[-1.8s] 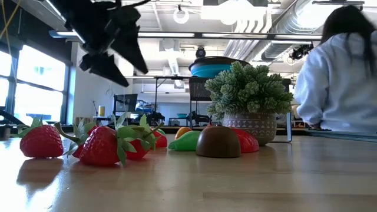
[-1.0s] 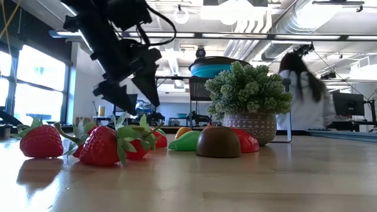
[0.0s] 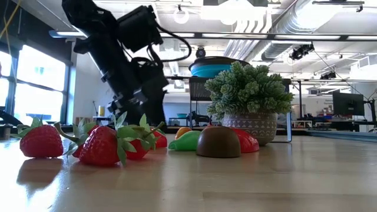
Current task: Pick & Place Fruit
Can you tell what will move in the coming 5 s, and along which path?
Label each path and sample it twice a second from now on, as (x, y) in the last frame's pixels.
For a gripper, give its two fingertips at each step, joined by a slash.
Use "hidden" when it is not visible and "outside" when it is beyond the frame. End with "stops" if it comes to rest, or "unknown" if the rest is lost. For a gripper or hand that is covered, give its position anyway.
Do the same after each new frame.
green toy fruit half: (152, 135) (152, 135) (152, 135) (152, 135) (152, 135) (152, 128) (151, 110) (156, 73) (162, 49) (169, 29) (175, 9)
robot's left gripper: (147, 132)/(164, 131) (144, 139)/(161, 140) (144, 139)/(161, 140) (145, 139)/(157, 140) (147, 139)/(157, 140) (146, 138)/(156, 139) (148, 116)/(157, 114) (154, 79)/(163, 71) (157, 35)/(163, 21) outside (172, 13)/outside

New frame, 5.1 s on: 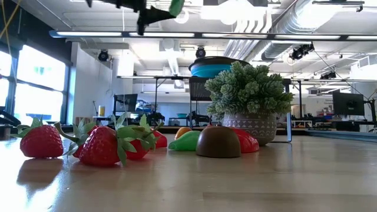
green toy fruit half: (177, 5) (191, 23) (205, 41) (210, 51) hidden hidden hidden hidden hidden hidden hidden
robot's left gripper: (177, 16)/(180, 1) (194, 33)/(199, 22) (208, 47)/(214, 38) (210, 58)/(216, 50) (209, 65)/(216, 57) (210, 63)/(217, 55) (209, 64)/(217, 54) (215, 54)/(219, 46) (215, 54)/(219, 46) stops

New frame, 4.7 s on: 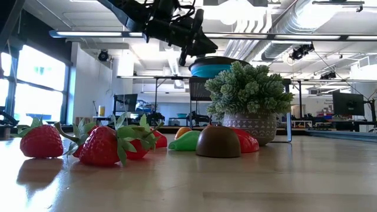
robot's left gripper: (216, 50)/(218, 48) (216, 54)/(217, 52) (217, 54)/(218, 51) (216, 50)/(218, 47) (211, 25)/(213, 21) (181, 1)/outside outside (109, 16)/(108, 11) (112, 23)/(110, 18) (112, 22)/(111, 17) (122, 2)/outside
robot's right gripper: outside outside outside outside outside outside outside outside (232, 1)/(232, 1) outside outside

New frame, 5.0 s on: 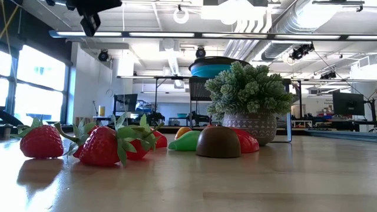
robot's left gripper: (122, 2)/outside outside (121, 11)/(121, 11) (124, 34)/(124, 34) (129, 42)/(128, 36) (130, 47)/(129, 28) (132, 47)/(130, 23) (135, 67)/(130, 48) (142, 106)/(139, 95) (150, 112)/(145, 102) (152, 129)/(148, 126)

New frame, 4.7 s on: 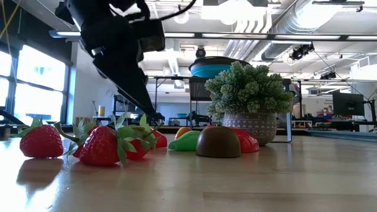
red toy fruit half: (150, 138) (150, 138) (150, 138) (150, 138) (150, 138) (150, 138) (151, 137) (151, 137) (151, 137) (150, 123) (154, 78)
robot's left gripper: (151, 115)/(146, 107) (149, 137)/(145, 138) (147, 144)/(143, 147) (147, 144)/(143, 147) (147, 144)/(142, 148) (146, 145)/(143, 147) (146, 145)/(145, 146) (146, 144)/(145, 146) (146, 145)/(145, 146) (147, 136)/(146, 134) (154, 90)/(154, 78)

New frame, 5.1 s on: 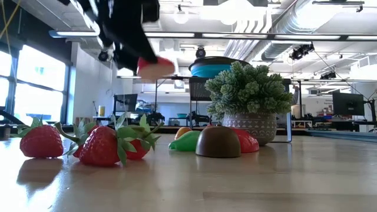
red toy fruit half: (156, 68) (154, 28) (153, 4) hidden hidden hidden (203, 36) (208, 42) (207, 49) (206, 52) hidden
robot's left gripper: (155, 79)/(155, 64) (156, 31)/(158, 10) (160, 1)/outside outside (177, 14)/outside (191, 32)/(199, 19) (203, 44)/(212, 35) (208, 49)/(218, 41) (206, 53)/(216, 46) (204, 56)/(214, 49) (203, 57)/(215, 48)
robot's right gripper: outside outside outside outside outside outside outside (254, 3)/(254, 3) stops

